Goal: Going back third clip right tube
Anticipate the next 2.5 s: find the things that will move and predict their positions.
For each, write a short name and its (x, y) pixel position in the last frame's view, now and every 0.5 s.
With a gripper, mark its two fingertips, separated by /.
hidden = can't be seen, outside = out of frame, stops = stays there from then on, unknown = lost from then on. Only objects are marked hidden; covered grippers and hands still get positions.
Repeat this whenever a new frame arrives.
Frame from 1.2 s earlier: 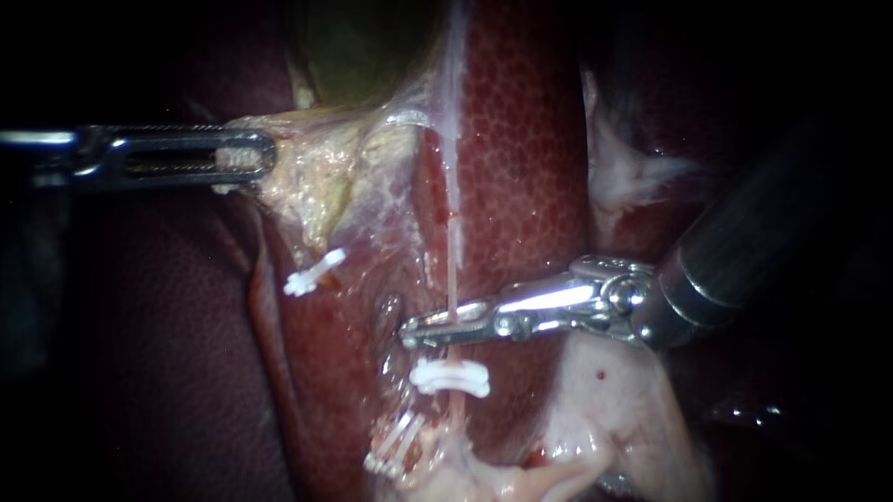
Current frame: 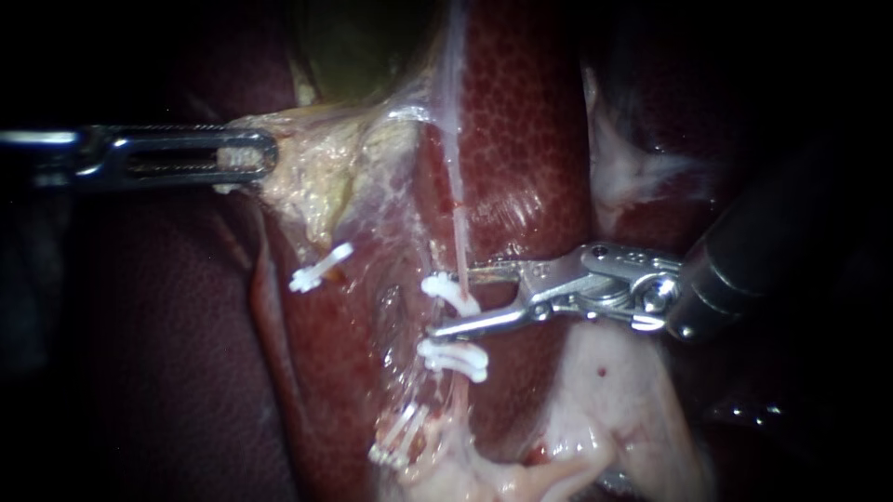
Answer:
gallbladder with pale neck tissue: (343, 109) (343, 110) (342, 111) (342, 112) (343, 113) (359, 120)
left gripper: (278, 149)/(275, 162) (277, 151)/(274, 163) (276, 152)/(273, 165) (275, 153)/(272, 166) (279, 155)/(276, 167) (325, 184)/(321, 198)
right gripper: (449, 273)/(428, 335) (470, 269)/(456, 334) (490, 265)/(484, 333) (511, 261)/(512, 332) (548, 234)/(555, 325) (546, 234)/(553, 325)

